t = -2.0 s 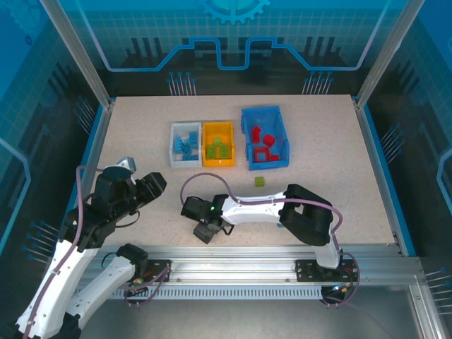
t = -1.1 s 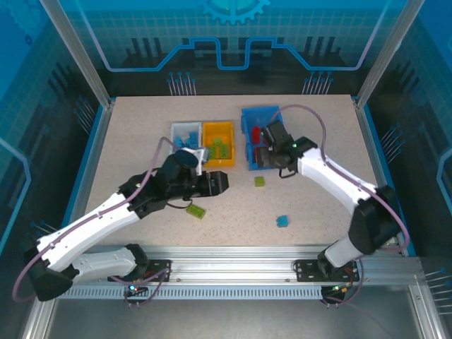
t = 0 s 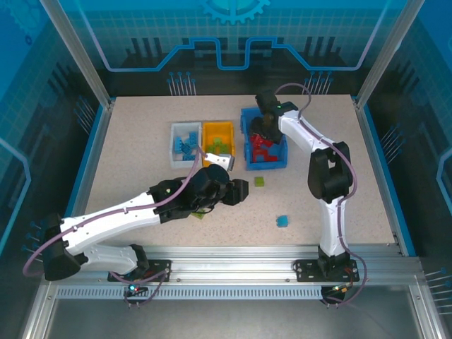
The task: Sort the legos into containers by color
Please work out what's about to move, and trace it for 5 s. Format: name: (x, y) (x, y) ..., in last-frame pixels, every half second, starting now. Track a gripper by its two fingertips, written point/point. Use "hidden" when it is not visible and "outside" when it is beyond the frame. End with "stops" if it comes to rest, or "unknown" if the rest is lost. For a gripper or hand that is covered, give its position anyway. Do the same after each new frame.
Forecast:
long green lego brick: (196, 210) (196, 210) (198, 208) (200, 205) (208, 184) (222, 144) (224, 141) (224, 141) (224, 141) hidden hidden
robot's left gripper: (231, 183)/(246, 185) (189, 198)/(205, 192) (187, 214)/(201, 202) (195, 214)/(201, 206) (208, 169)/(215, 164) (217, 139)/(225, 135) (215, 140)/(227, 135) (224, 172)/(237, 171) (213, 194)/(225, 196) (195, 190)/(208, 192) (182, 185)/(196, 186)
robot's right gripper: (254, 133)/(270, 139) (237, 143)/(254, 141) (226, 211)/(241, 199) (228, 209)/(244, 197) (243, 191)/(260, 184) (249, 179)/(265, 175) (252, 182)/(269, 179) (256, 184)/(274, 183) (252, 181)/(264, 180) (253, 181)/(260, 180) (214, 150)/(222, 149)

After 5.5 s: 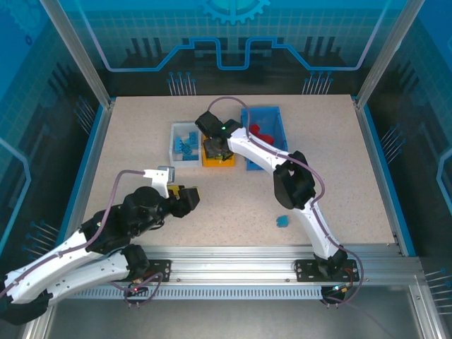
blue lego brick: (282, 221) (282, 221) (282, 221) (282, 221) (282, 221) hidden (235, 167) hidden hidden (191, 150) (191, 150)
robot's left gripper: (184, 187)/(198, 189) (222, 198)/(237, 204) (272, 217)/(287, 231) (275, 210)/(281, 231) (280, 216)/(282, 231) (280, 218)/(282, 225) (214, 156)/(221, 159) (189, 155)/(196, 155) (183, 154)/(197, 153) (161, 147)/(185, 141) (137, 176)/(163, 172)
robot's right gripper: (212, 151)/(226, 148) (251, 150)/(267, 148) (303, 170)/(323, 173) (309, 170)/(329, 174) (310, 171)/(330, 175) (310, 171)/(329, 175) (275, 167)/(292, 167) (239, 177)/(256, 172) (239, 177)/(257, 173) (261, 168)/(289, 166) (313, 177)/(340, 183)

